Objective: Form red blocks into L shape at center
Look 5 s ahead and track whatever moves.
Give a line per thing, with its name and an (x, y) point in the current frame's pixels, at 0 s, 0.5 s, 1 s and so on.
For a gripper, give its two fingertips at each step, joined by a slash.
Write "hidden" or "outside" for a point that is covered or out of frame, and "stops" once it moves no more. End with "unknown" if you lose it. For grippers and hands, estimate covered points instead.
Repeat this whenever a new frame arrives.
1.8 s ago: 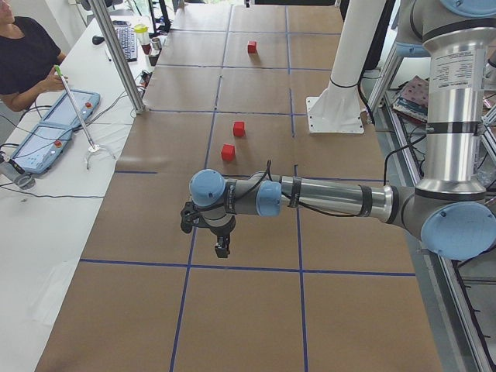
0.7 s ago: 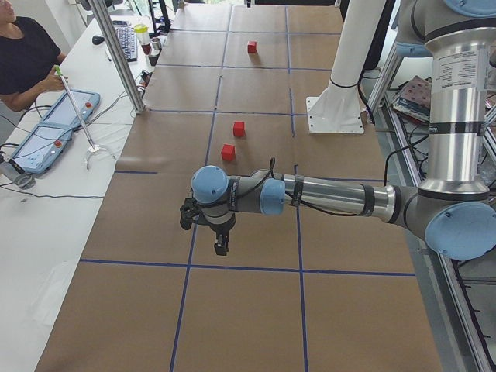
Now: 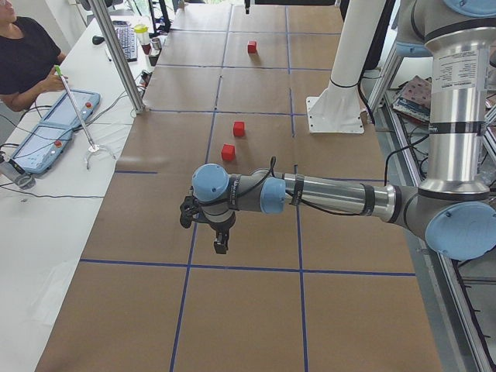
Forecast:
red cube: (252, 47) (252, 47) (252, 47) (252, 47) (252, 47) (252, 47) (252, 48) (250, 62) (248, 77) (246, 91) (248, 97)
robot's left gripper: (225, 248)/(229, 222) (224, 247)/(229, 221) (224, 247)/(228, 221) (224, 246)/(228, 220) (223, 245)/(228, 219) (223, 244)/(228, 218) (223, 244)/(228, 218) (221, 241)/(227, 214) (220, 236)/(226, 210) (219, 234)/(226, 208) (221, 229)/(227, 203)
robot's right gripper: (248, 15)/(248, 10) (244, 31)/(245, 26) (245, 40)/(247, 34) (248, 46)/(250, 39) (249, 47)/(251, 40) (251, 50)/(253, 43) (252, 51)/(253, 46) (245, 53)/(245, 49) (246, 75)/(247, 71) (246, 100)/(248, 95) (246, 109)/(248, 103)

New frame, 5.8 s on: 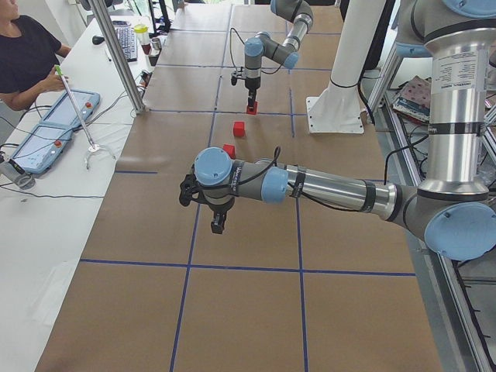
red cube: (239, 129) (239, 129) (239, 129) hidden hidden hidden hidden (239, 129) (239, 129) (239, 129) (236, 119)
robot's left gripper: (221, 227)/(227, 201) (221, 227)/(227, 201) (221, 226)/(227, 201) (218, 222)/(225, 196) (209, 185)/(218, 163) (221, 138)/(226, 119) (235, 122)/(239, 107) (238, 128)/(240, 114) (236, 133)/(238, 120) (235, 135)/(237, 125) (234, 123)/(234, 116)
robot's right gripper: (251, 112)/(252, 107) (251, 113)/(252, 107) (249, 115)/(251, 106) (241, 105)/(243, 95) (235, 76)/(239, 69) (238, 53)/(240, 48) (241, 41)/(242, 35) (245, 32)/(246, 26) stops

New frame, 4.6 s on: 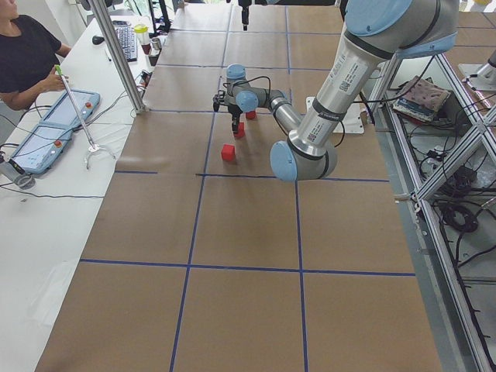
red cube: (239, 129) (236, 115) (237, 113) (239, 111) stops
robot's left gripper: (235, 134)/(237, 126) (232, 119)/(233, 111) (231, 113)/(232, 106) (236, 114)/(237, 107) (237, 115)/(238, 108) (238, 115)/(239, 108) (238, 115)/(239, 108) (239, 115)/(239, 108) (239, 115)/(240, 108) (239, 115)/(240, 107) (236, 112)/(237, 100)

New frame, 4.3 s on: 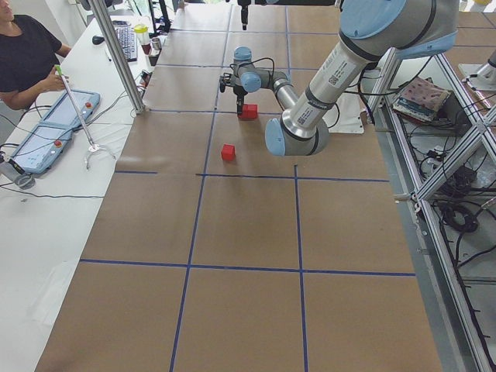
red cube: (228, 153) (228, 153) (228, 153) (228, 153) (228, 153) (227, 152) (225, 149) (224, 147) (224, 137) (231, 123) (238, 117)
robot's left gripper: (239, 115)/(240, 108) (239, 115)/(240, 103) (227, 115)/(229, 102) (212, 138)/(217, 124) (217, 153)/(223, 138) (226, 155)/(230, 141) (226, 159)/(231, 145) (224, 155)/(227, 147) (224, 137)/(222, 128) (241, 121)/(232, 117) (246, 117)/(235, 115)

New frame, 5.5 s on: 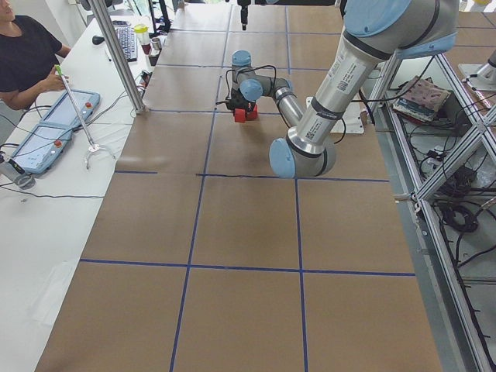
robot's left gripper: (245, 118)/(235, 117) (246, 120)/(236, 120) (248, 119)/(238, 118) (248, 119)/(238, 118) (247, 119)/(237, 118) (247, 119)/(236, 118) (250, 117)/(233, 116) (250, 114)/(232, 113) (246, 108)/(228, 105) (238, 120)/(222, 112) (232, 143)/(221, 130)
robot's right gripper: (245, 31)/(247, 26) (245, 31)/(247, 26) (245, 31)/(247, 25) (245, 31)/(247, 25) (245, 31)/(247, 25) (245, 31)/(247, 25) (245, 31)/(247, 25) (245, 31)/(247, 25) (245, 31)/(247, 25) (243, 27)/(244, 22) (241, 19)/(242, 14)

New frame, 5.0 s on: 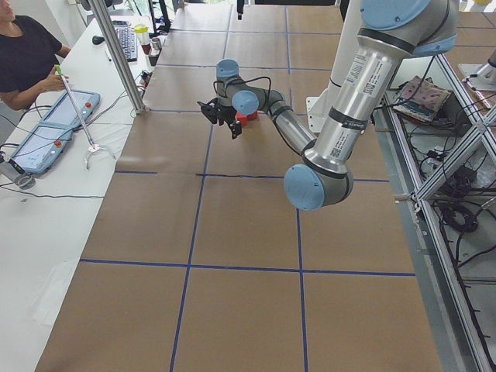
robot's left gripper: (232, 141)/(221, 128) (212, 169)/(210, 153) (197, 201)/(202, 181) (198, 246)/(207, 221) (213, 265)/(218, 237) (211, 266)/(215, 238) (222, 274)/(225, 246) (223, 271)/(226, 243) (218, 263)/(222, 235) stops
robot's right gripper: (241, 20)/(242, 14) (241, 15)/(241, 9) (240, 10)/(241, 4) (241, 8)/(242, 3) (240, 6)/(240, 1) (241, 4)/outside (243, 6)/(243, 0) (245, 9)/(246, 3) stops

